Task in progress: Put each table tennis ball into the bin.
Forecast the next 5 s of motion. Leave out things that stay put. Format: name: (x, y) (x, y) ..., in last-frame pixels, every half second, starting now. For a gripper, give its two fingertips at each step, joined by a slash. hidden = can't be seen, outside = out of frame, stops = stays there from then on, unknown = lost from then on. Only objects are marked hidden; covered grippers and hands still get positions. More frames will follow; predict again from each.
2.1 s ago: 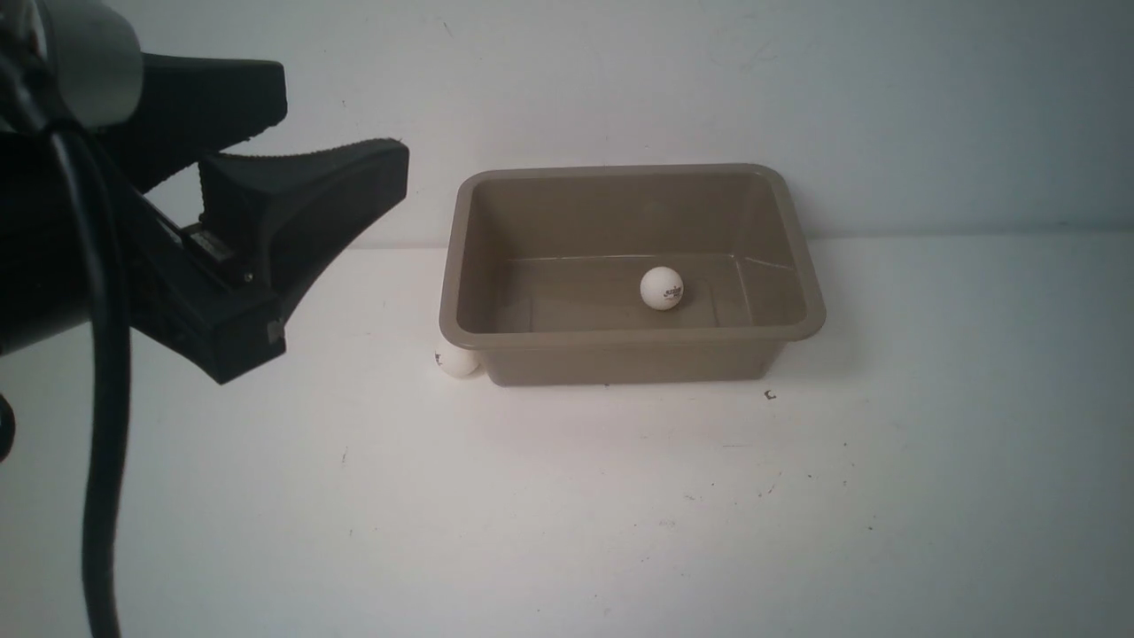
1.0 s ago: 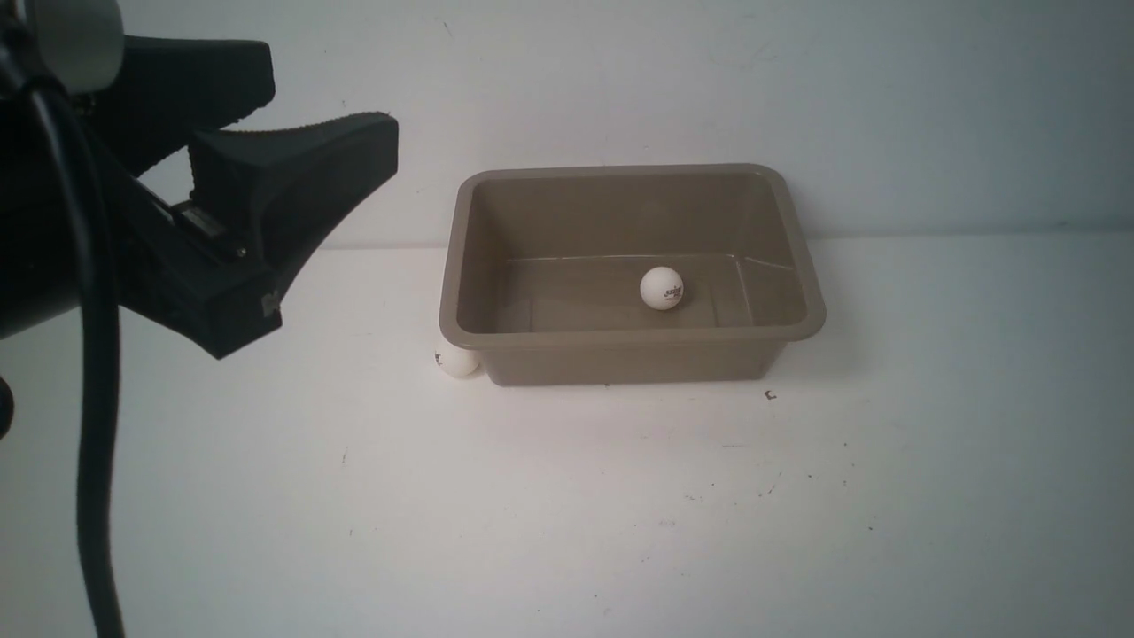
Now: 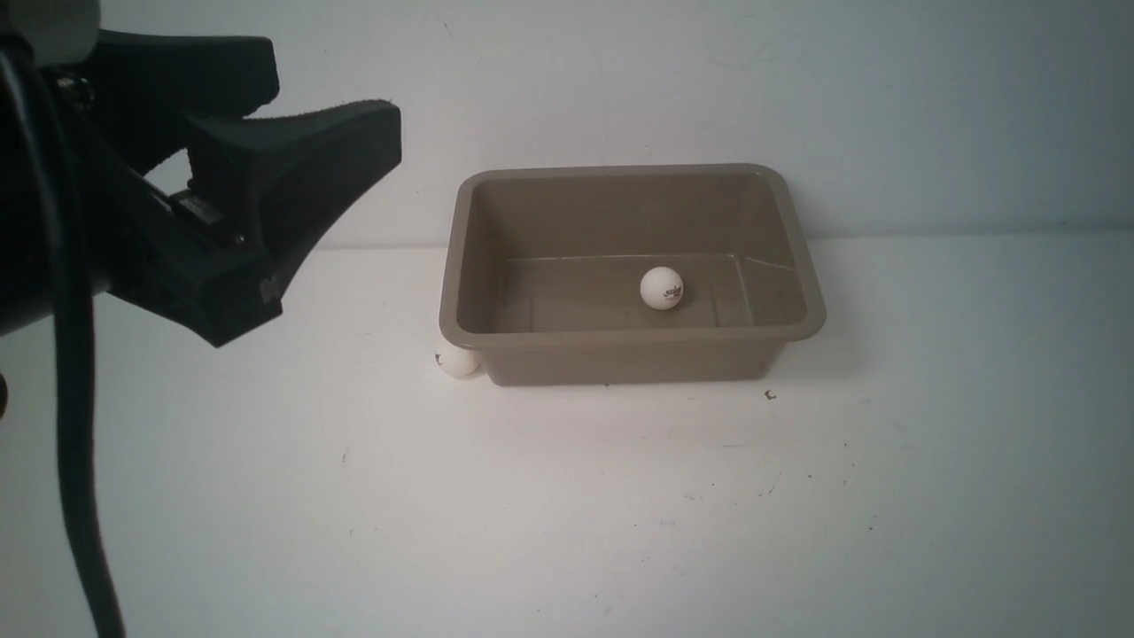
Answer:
robot's left gripper: (284, 68)/(383, 126) (285, 68)/(384, 125) (284, 67)/(383, 124) (286, 57)/(386, 121) (350, 159)/(435, 242) (245, 297)/(321, 371) (339, 324)/(407, 372) (307, 289)/(382, 342) (256, 258)/(330, 327) (179, 169)/(268, 230) (83, 205)/(185, 275)
robot's right gripper: outside outside (1129, 134)/outside outside outside (974, 74)/(1008, 45) (1002, 25)/outside outside outside outside outside

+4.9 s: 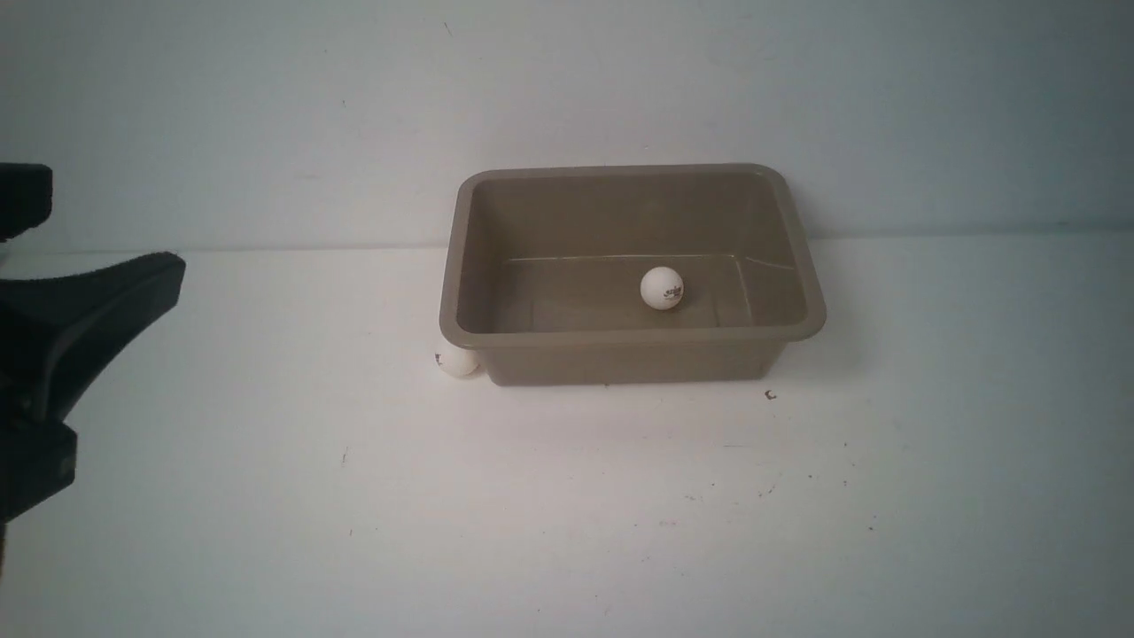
robot's left gripper: (72, 203)/(174, 277) (282, 266)/(352, 318) (242, 264)/(298, 318) (277, 218)/(343, 256) (341, 269)/(394, 308) (376, 343)/(417, 373) (384, 355)/(424, 383) (363, 336)/(405, 363) (335, 286)/(381, 320) (341, 305)/(386, 341) (349, 311)/(395, 339)
robot's right gripper: outside outside outside outside outside (977, 10)/outside (974, 22)/outside (973, 26)/outside outside stops

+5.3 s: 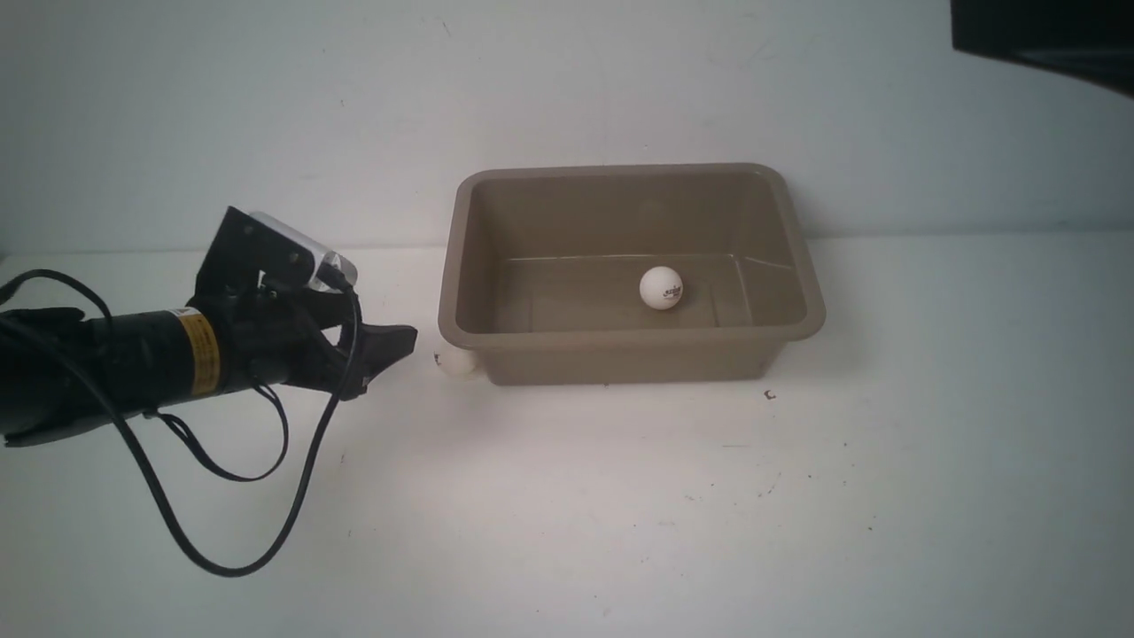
white table tennis ball: (459, 356) (459, 356) (459, 356) (457, 352) (451, 345) (451, 348) (454, 352) (447, 318) (437, 261) (457, 246) (523, 293)
robot's left gripper: (366, 314)/(413, 343) (413, 361)/(449, 404) (405, 344)/(445, 384) (446, 336)/(484, 376) (428, 330)/(466, 370) (436, 359)/(472, 398) (447, 361)/(474, 394) (429, 361)/(452, 387) (403, 251)/(429, 280) (474, 212)/(499, 244) (541, 244)/(564, 276)
robot's right gripper: (960, 9)/outside (959, 16)/outside (959, 16)/outside (960, 17)/outside (964, 34)/outside (964, 36)/outside (963, 45)/(994, 9) (962, 50)/(993, 14) (962, 58)/(992, 20) stops

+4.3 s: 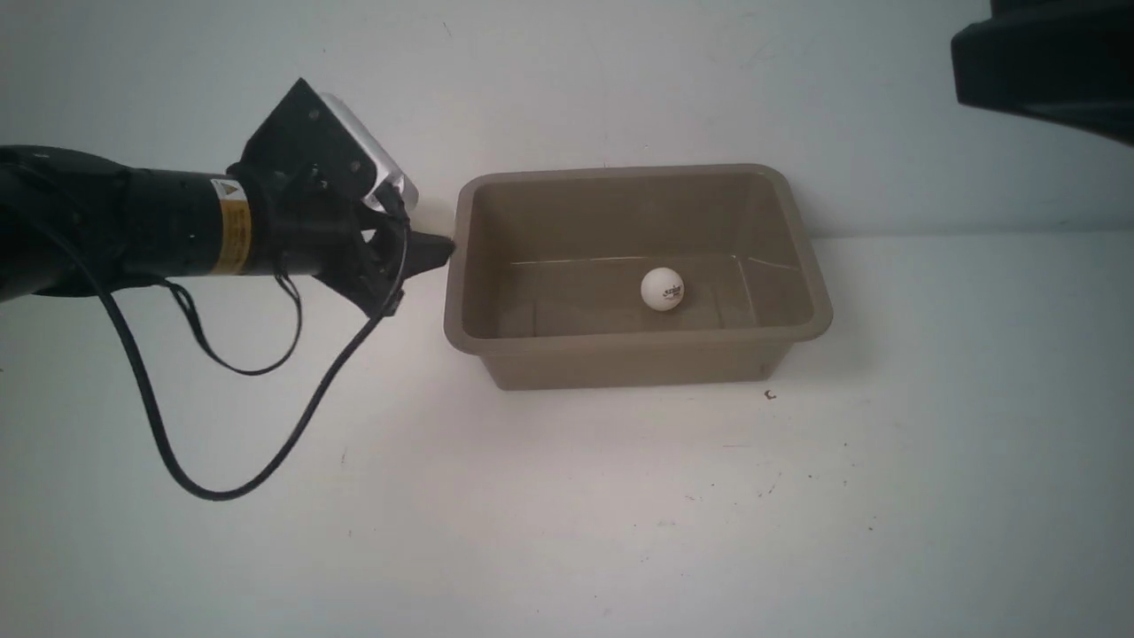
white table tennis ball: (431, 227) (497, 274) (551, 308) (565, 294) (590, 305) (618, 324) (638, 328) (639, 321) (631, 315) (625, 312) (619, 309)
robot's left gripper: (422, 221)/(448, 253) (526, 213)/(549, 245) (527, 202)/(569, 246) (356, 84)/(399, 108) (350, 193)/(380, 221) (391, 254)/(413, 291) (425, 262)/(448, 302) (444, 265)/(466, 305) (465, 266)/(487, 306) (458, 263)/(477, 292) (395, 197)/(417, 226)
robot's right gripper: (961, 64)/(991, 26) (958, 60)/(987, 23) (958, 60)/(987, 23) (954, 87)/(981, 48) (954, 86)/(982, 48) (954, 85)/(982, 48) (953, 92)/(981, 54) (951, 112)/(977, 74) (950, 126)/(975, 87) stops

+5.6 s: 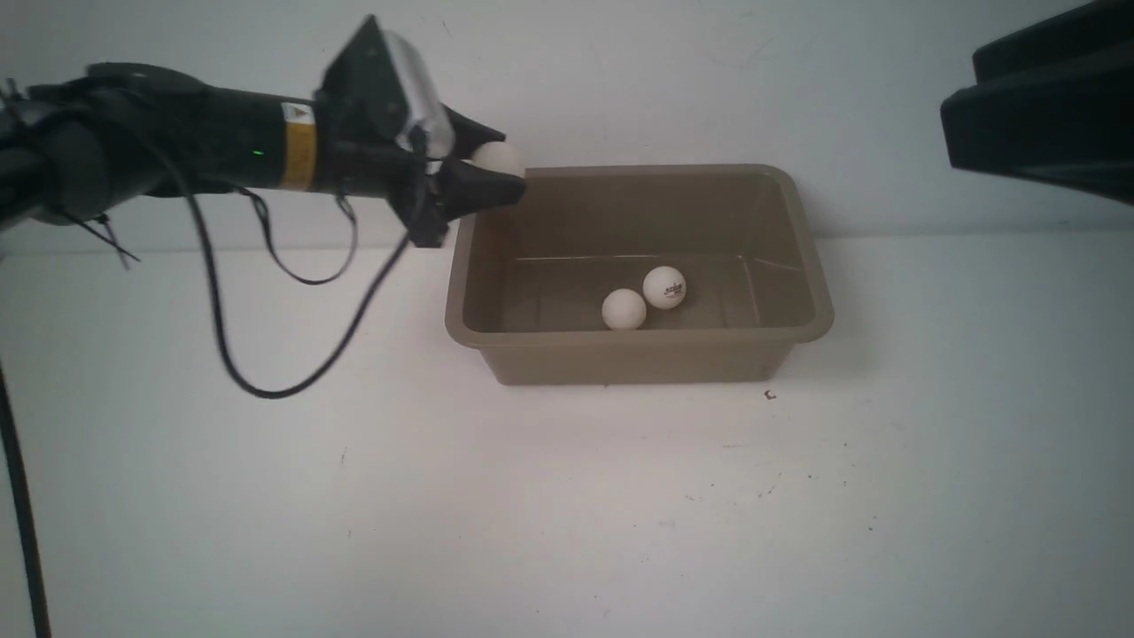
white table tennis ball: (498, 167) (567, 259) (564, 283) (565, 299) (568, 310) (571, 321) (592, 333) (602, 331) stops
robot's left gripper: (505, 155)/(519, 190) (575, 236)/(589, 271) (573, 219)/(600, 268) outside outside outside outside outside outside stops
robot's right gripper: (950, 126)/(975, 87) (949, 134)/(973, 95) (949, 135)/(973, 96) outside outside outside (1100, 598)/outside outside/(1123, 620) outside/(1113, 632) (1126, 625)/outside outside

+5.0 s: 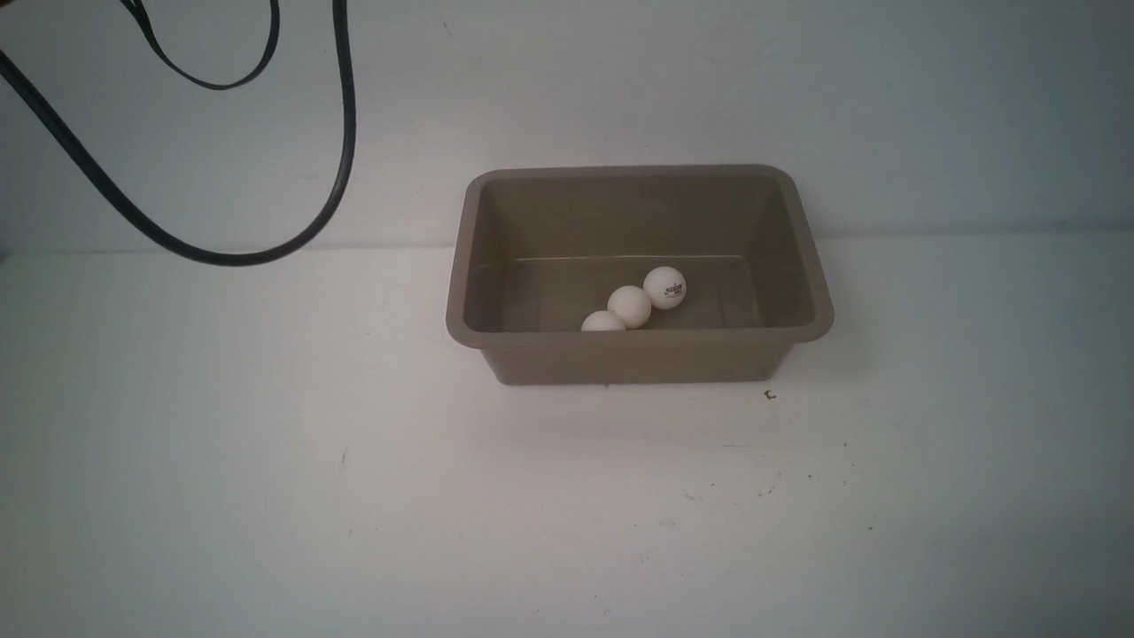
robot's left gripper: outside outside outside outside (22, 323)/(109, 341) outside/(82, 479) outside/(80, 478) outside/(79, 547) (31, 572)/(109, 576) (54, 594)/(130, 600) (73, 624)/(147, 632)

